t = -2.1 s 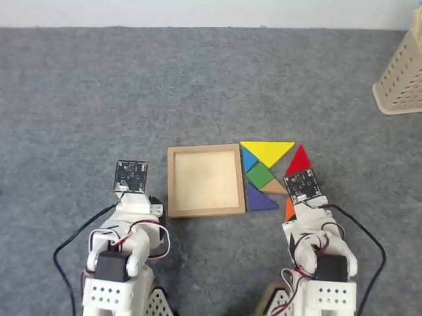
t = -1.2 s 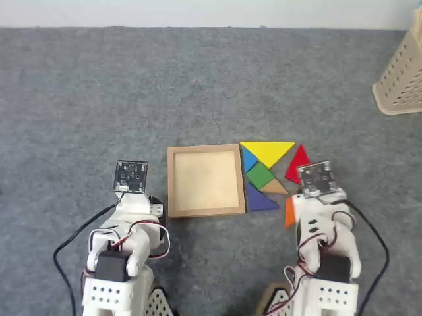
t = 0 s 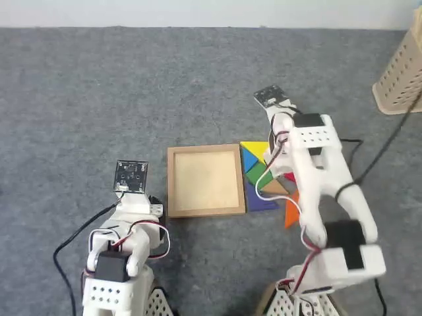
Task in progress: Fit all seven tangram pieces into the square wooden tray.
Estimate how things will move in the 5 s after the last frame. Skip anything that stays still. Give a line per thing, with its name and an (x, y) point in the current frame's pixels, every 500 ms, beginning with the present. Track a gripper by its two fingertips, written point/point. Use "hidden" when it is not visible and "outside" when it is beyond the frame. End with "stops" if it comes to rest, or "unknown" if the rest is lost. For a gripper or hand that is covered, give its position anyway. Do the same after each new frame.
red triangle: (299, 172) (300, 172) (300, 172) (300, 172) (281, 159) (224, 159) (206, 163) stops
right gripper: (278, 166)/(300, 157) (284, 167)/(304, 159) (289, 168)/(307, 161) (295, 169)/(311, 163) (274, 159)/(289, 153) (220, 164)/(230, 152) (204, 170)/(210, 154) (208, 171)/(217, 155) (214, 170)/(227, 155) (220, 169)/(237, 155) (235, 168)/(253, 155)

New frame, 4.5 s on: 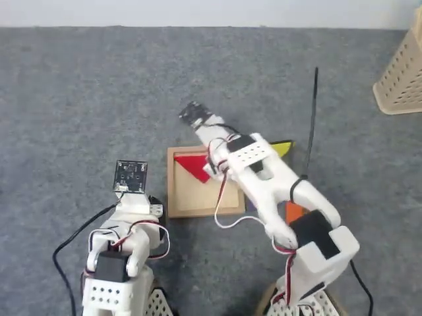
yellow triangle: (268, 151) hidden hidden hidden (267, 150) (265, 149) (266, 148) (269, 149) (284, 154) (303, 165) (303, 167)
right gripper: (220, 169)/(237, 155) (235, 168)/(253, 155) (248, 165)/(268, 153) (257, 160)/(276, 146) (264, 161)/(278, 142) (263, 160)/(275, 141) (262, 157)/(274, 141) (263, 155)/(275, 141) (279, 154)/(293, 143) (296, 150)/(315, 144) (292, 153)/(315, 147)

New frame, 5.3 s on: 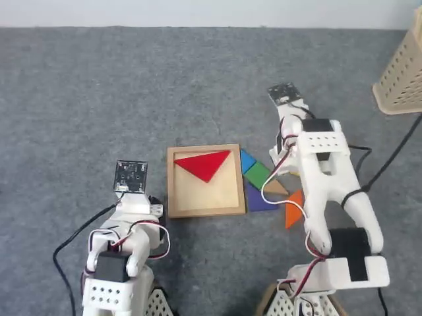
yellow triangle: (303, 165) hidden (303, 165) hidden (302, 166) hidden hidden (258, 162) (262, 163) stops
right gripper: (288, 165)/(310, 157) (286, 172)/(307, 161) (288, 169)/(310, 158) (288, 167)/(307, 157) (291, 167)/(305, 158) (276, 165)/(290, 157) (249, 169)/(262, 159) (246, 167)/(259, 158) (252, 166)/(267, 156) (252, 166)/(266, 156) (255, 164)/(268, 156)

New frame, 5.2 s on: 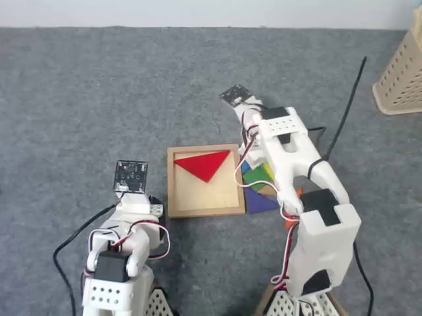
yellow triangle: (265, 161) (243, 165) (222, 169) (200, 172) (194, 173) (191, 179) stops
right gripper: (256, 163)/(269, 155) (235, 166)/(249, 160) (215, 170)/(228, 164) (194, 173)/(208, 169) (188, 172)/(202, 170) (184, 177)/(199, 174) (187, 176)/(204, 173) (207, 169)/(215, 167) (217, 161)/(224, 161) (223, 159)/(229, 158) (228, 156)/(234, 156)

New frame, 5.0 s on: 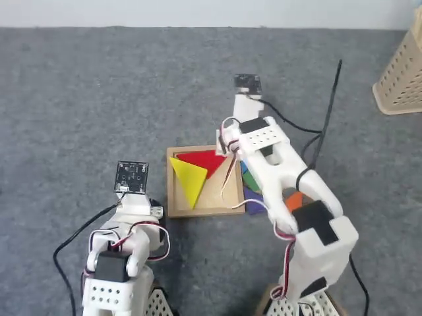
red triangle: (204, 161) (204, 160) (204, 160) (204, 160) (204, 160) (204, 160) (204, 160) (204, 160) (204, 160) (204, 160) (227, 150)
yellow triangle: (189, 180) (187, 180) (184, 180) (185, 180) (185, 180) (185, 180) (185, 180) (185, 180) (185, 180) (185, 180) (208, 171)
orange parallelogram: (293, 209) (293, 209) (293, 209) (293, 209) (293, 209) (293, 209) (293, 209) (293, 209) (293, 209) (293, 209) (308, 204)
square wooden tray: (206, 180) (206, 180) (206, 180) (206, 180) (206, 180) (206, 180) (206, 180) (206, 180) (206, 180) (206, 180) (229, 171)
green square: (257, 178) hidden hidden hidden (257, 178) hidden (257, 178) (260, 176) hidden hidden (275, 167)
small tan triangle: hidden hidden hidden hidden (270, 190) hidden hidden (270, 190) hidden hidden (278, 182)
purple triangle: (258, 202) (258, 202) (258, 202) (258, 202) (258, 202) (258, 202) (258, 202) (258, 202) (258, 202) (258, 202) (279, 196)
right gripper: (228, 156)/(234, 156) (216, 166)/(222, 165) (203, 175)/(209, 174) (214, 166)/(220, 165) (223, 160)/(229, 159) (230, 168)/(236, 167) (234, 171)/(242, 169) (247, 167)/(257, 164) (246, 170)/(256, 167) (232, 177)/(241, 174) (260, 163)/(269, 161)

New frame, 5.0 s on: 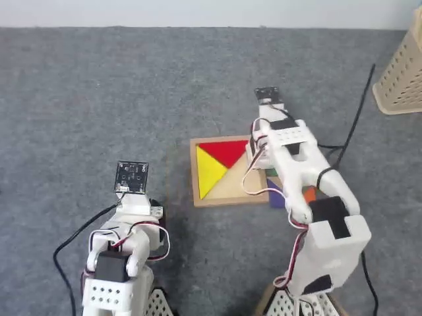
orange parallelogram: (308, 204) (311, 207) (311, 207) (312, 208) (313, 209) (281, 194) (250, 179) (239, 178) hidden hidden (252, 174)
green square: (275, 167) hidden hidden hidden (289, 164) hidden hidden (289, 164) (289, 164) (289, 164) hidden
right gripper: (260, 163)/(269, 161) (256, 157)/(268, 154) (271, 172)/(286, 168) (287, 187)/(303, 181) (302, 201)/(320, 195) (272, 189)/(287, 182) (242, 177)/(253, 169) (231, 180)/(237, 169) (233, 186)/(236, 171) (235, 182)/(241, 168) (245, 165)/(258, 161)

